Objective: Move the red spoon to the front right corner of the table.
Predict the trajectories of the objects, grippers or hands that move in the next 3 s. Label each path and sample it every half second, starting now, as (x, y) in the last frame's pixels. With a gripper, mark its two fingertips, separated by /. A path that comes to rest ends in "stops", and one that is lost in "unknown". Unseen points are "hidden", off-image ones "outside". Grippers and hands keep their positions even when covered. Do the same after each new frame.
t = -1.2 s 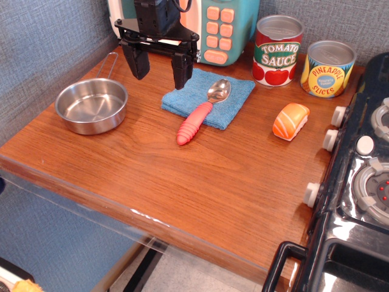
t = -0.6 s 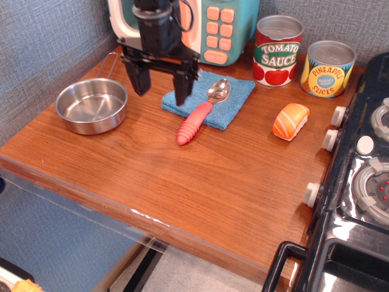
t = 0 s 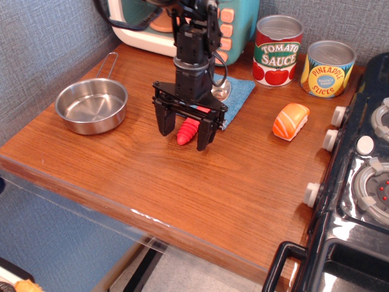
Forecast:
red-handled spoon: (203, 111) (207, 109) (224, 99) (243, 139) (254, 189) (252, 200) (252, 200)
black robot gripper: (165, 135)/(201, 150) (176, 132)/(202, 142) (192, 126)/(217, 134) (210, 168)/(235, 177) (219, 215)/(253, 230) (214, 211)/(262, 231) (214, 176)/(264, 198)

